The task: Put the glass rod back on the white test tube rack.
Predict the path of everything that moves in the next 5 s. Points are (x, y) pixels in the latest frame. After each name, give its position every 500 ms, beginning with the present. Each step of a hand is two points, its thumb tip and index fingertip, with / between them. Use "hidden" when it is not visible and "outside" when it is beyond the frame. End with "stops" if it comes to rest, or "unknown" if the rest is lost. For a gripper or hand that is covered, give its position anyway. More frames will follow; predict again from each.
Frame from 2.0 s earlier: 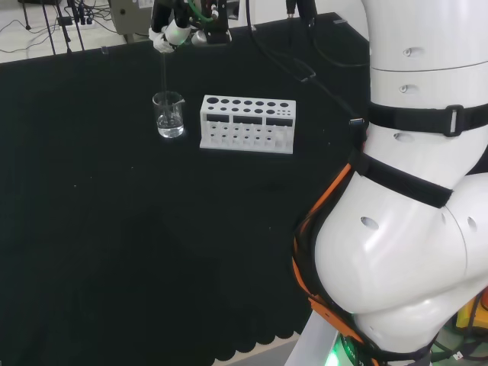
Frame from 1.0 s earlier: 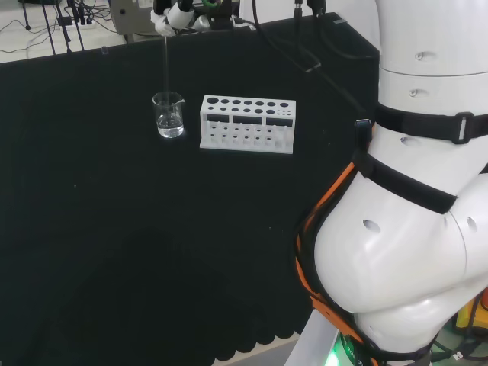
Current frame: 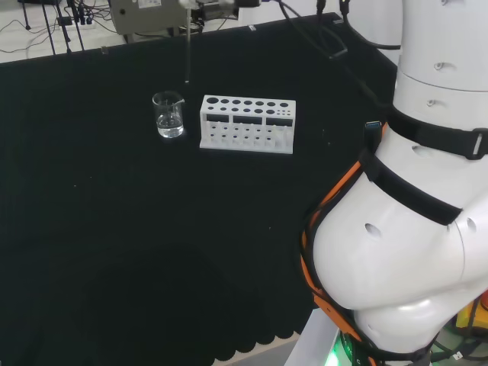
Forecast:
glass rod: (188, 42) (221, 36) (245, 36) (252, 37) (254, 40) (264, 44) (257, 51) (252, 52) (251, 48) (251, 49) (250, 56)
five-fingered robot hand: (188, 3)/(185, 0) outside (249, 0)/(246, 0) (257, 1)/(254, 0) (258, 3)/(255, 0) (269, 7)/(266, 0) (262, 12)/(259, 5) (256, 14)/(253, 7) (256, 10)/(253, 4) (257, 11)/(253, 4) (255, 18)/(251, 11)

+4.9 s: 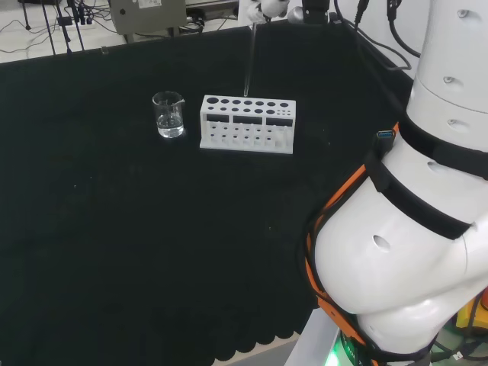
glass rod: (251, 56) (248, 58) (248, 60) (250, 62) (251, 65) (252, 74) (250, 82) (246, 85) (245, 87) stops
five-fingered robot hand: (255, 18)/(252, 11) (253, 20)/(250, 13) (253, 22)/(250, 15) (255, 24)/(252, 17) (256, 28)/(253, 20) (257, 36)/(254, 29) (253, 45)/(248, 37) (246, 48)/(241, 40) (243, 50)/(238, 42) (241, 53)/(235, 45) (242, 54)/(236, 47)

